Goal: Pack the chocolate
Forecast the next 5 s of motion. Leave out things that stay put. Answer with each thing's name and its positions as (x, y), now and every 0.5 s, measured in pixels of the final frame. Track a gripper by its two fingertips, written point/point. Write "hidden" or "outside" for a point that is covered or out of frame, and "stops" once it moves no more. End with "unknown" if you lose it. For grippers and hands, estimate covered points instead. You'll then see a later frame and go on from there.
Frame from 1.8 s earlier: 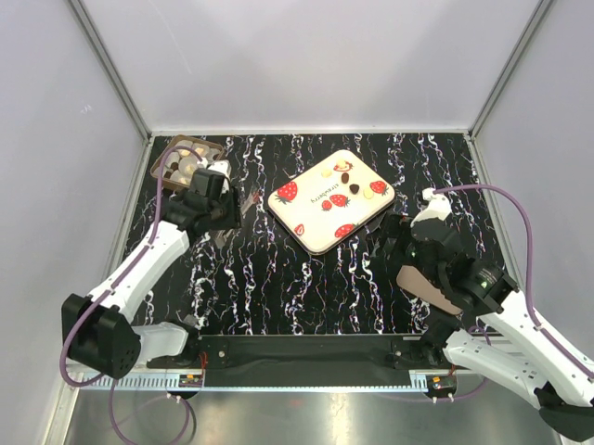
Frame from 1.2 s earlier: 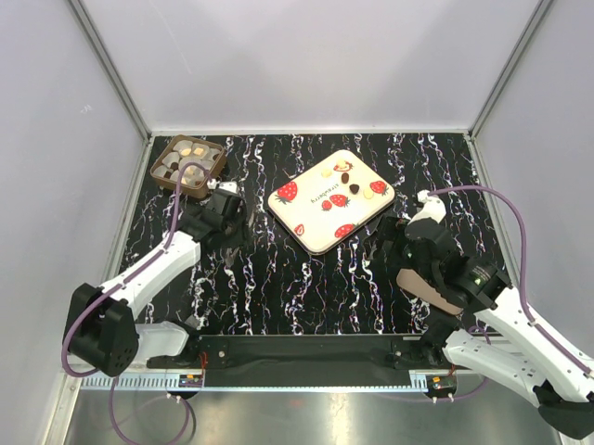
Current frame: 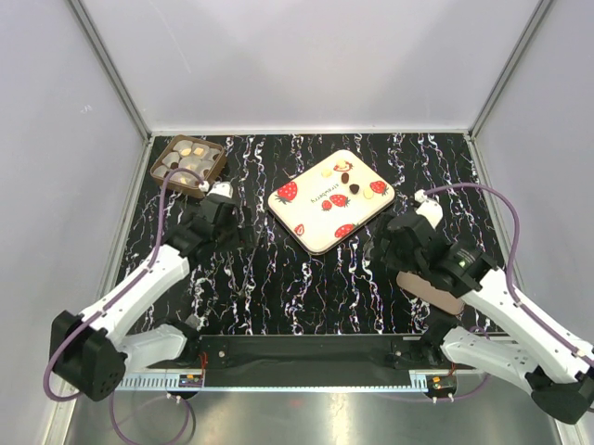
brown square box lid: (433, 273) (433, 273) (433, 273) (433, 273) (430, 273) (408, 243) (371, 194) (347, 168) (338, 158) (329, 149) (326, 143)
robot's left gripper: (223, 240)/(254, 237) (251, 244)/(276, 247) (250, 256)/(273, 263) (252, 259)/(274, 267) (246, 256)/(269, 263) (248, 236)/(272, 243) (265, 216)/(284, 213) (274, 196)/(286, 192) (301, 169)/(298, 160) (326, 164)/(319, 155) (326, 161)/(319, 151)
robot's right gripper: (367, 247)/(399, 258) (402, 213)/(428, 227) (414, 230)/(425, 239) (411, 245)/(421, 254) (409, 248)/(409, 248) (400, 206)/(400, 206) (359, 174)/(359, 174) (330, 139)/(330, 139) (327, 126)/(327, 126) (326, 127)/(326, 127) (322, 128)/(322, 128)

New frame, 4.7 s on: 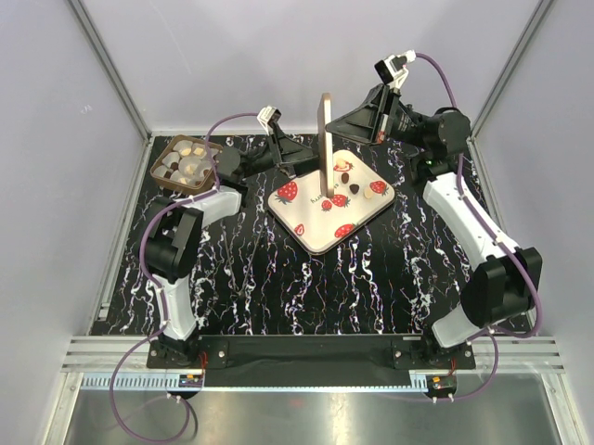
brown square box lid: (326, 146) (327, 141) (326, 139) (321, 143) (306, 152) (312, 160) (317, 162) (316, 165) (314, 156) (301, 131) (282, 120)
robot's left gripper: (326, 163)/(318, 153) (322, 156)/(315, 146) (309, 153)/(304, 142) (302, 156)/(298, 144) (302, 146)/(297, 134) (302, 154)/(301, 149) (300, 157)/(299, 154) (298, 163)/(298, 160) (282, 167)/(278, 157) (242, 170)/(251, 155) (165, 182)/(177, 167)
robot's right gripper: (326, 127)/(326, 127) (331, 124)/(331, 124) (345, 118)/(345, 118) (347, 119)/(347, 119) (342, 149)/(342, 151) (336, 157)/(336, 161) (340, 143)/(347, 155) (338, 160)/(338, 162) (337, 150)/(337, 150) (337, 123)/(337, 124) (309, 116)/(309, 116)

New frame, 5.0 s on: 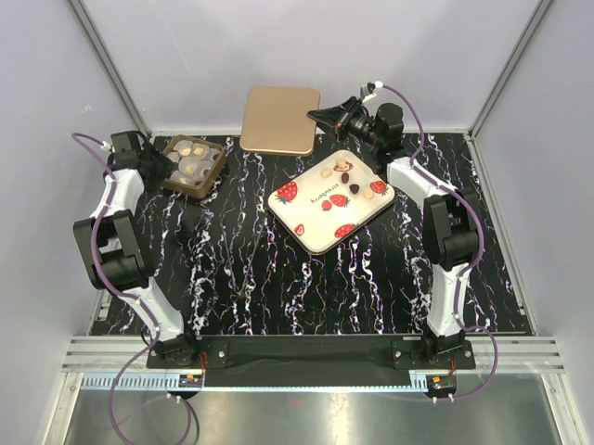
brown chocolate box with paper cups: (188, 165) (188, 165) (190, 168) (193, 177) (199, 188) stops
brown square box lid: (280, 121) (280, 135) (282, 143) (283, 147) (274, 152) (237, 154) (199, 163) (196, 173) (198, 176) (197, 180) (195, 183)
robot's left gripper: (162, 182)/(174, 168) (143, 175)/(155, 164) (152, 182)/(160, 175) (158, 194)/(163, 189) (169, 208)/(176, 200) (152, 198)/(169, 177) (141, 175)/(159, 153) (128, 178)/(150, 157) (133, 196)/(156, 181) (137, 195)/(158, 180) (143, 193)/(162, 179)
robot's right gripper: (309, 117)/(309, 117) (308, 129)/(308, 129) (308, 135)/(308, 135) (309, 141)/(309, 141) (302, 144)/(302, 145) (261, 151)/(262, 152) (223, 164)/(223, 164) (218, 174)/(219, 175) (220, 178)/(221, 178) (221, 184)/(222, 184) (219, 186)/(220, 187)

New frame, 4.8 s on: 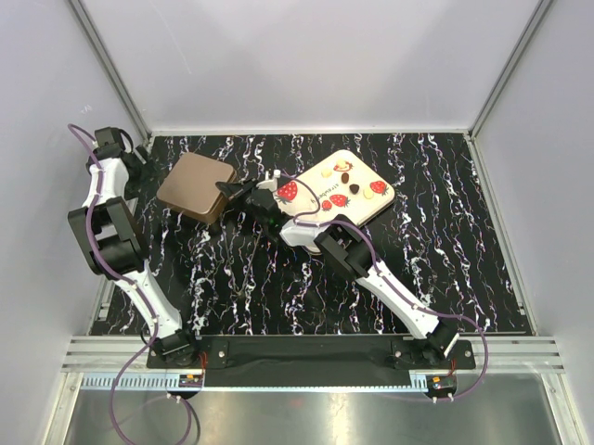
robot's left gripper: (141, 194)/(161, 179) (145, 193)/(164, 179) (151, 181)/(169, 166) (157, 179)/(174, 164) (160, 179)/(177, 165) (163, 180)/(181, 167) (164, 178)/(181, 165) (164, 180)/(181, 166) (159, 177)/(178, 164) (156, 178)/(175, 165) (156, 183)/(176, 171)

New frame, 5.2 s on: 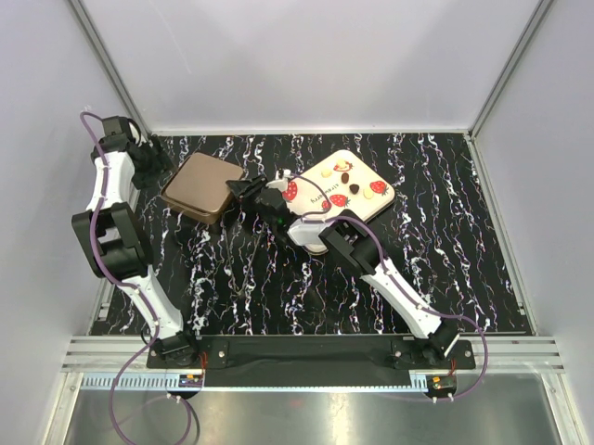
robot's left gripper: (156, 183)/(175, 170) (156, 191)/(175, 179) (155, 192)/(175, 179) (153, 184)/(171, 172) (153, 193)/(171, 180) (161, 193)/(175, 181) (162, 193)/(174, 179) (161, 190)/(175, 175) (150, 184)/(165, 170) (152, 196)/(162, 185) (147, 196)/(148, 195)

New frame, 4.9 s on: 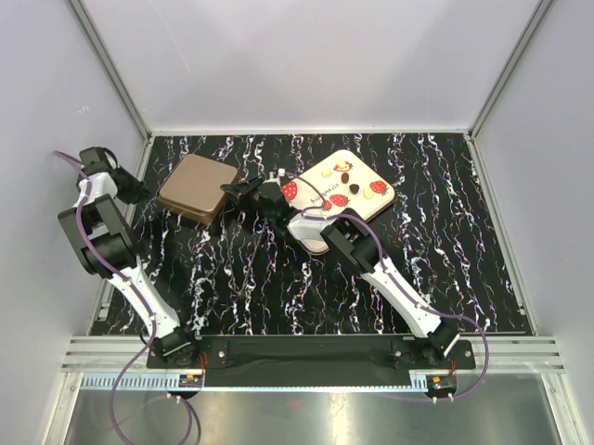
brown chocolate box with paper cups: (197, 191) (197, 190) (198, 189) (201, 188) (207, 188) (213, 188) stops
brown square box lid: (198, 184) (201, 183) (205, 182) (206, 181) (205, 178) (208, 175) (208, 176) (206, 178) (204, 180) (208, 181) (212, 182)
robot's left gripper: (147, 195)/(149, 193) (158, 202)/(159, 202) (151, 199)/(152, 198) (162, 185)/(162, 184) (179, 193)/(179, 192) (173, 196)/(176, 192) (162, 183)/(168, 175) (163, 185)/(170, 175) (163, 182)/(170, 172) (170, 184)/(178, 174) (181, 187)/(189, 178)
robot's right gripper: (224, 188)/(225, 190) (228, 187)/(229, 189) (232, 186)/(233, 188) (227, 178)/(228, 180) (224, 172)/(224, 174) (226, 169)/(227, 171) (226, 169)/(227, 170) (225, 165)/(225, 166) (224, 174)/(224, 175) (230, 180)/(230, 182) (237, 179)/(237, 182)

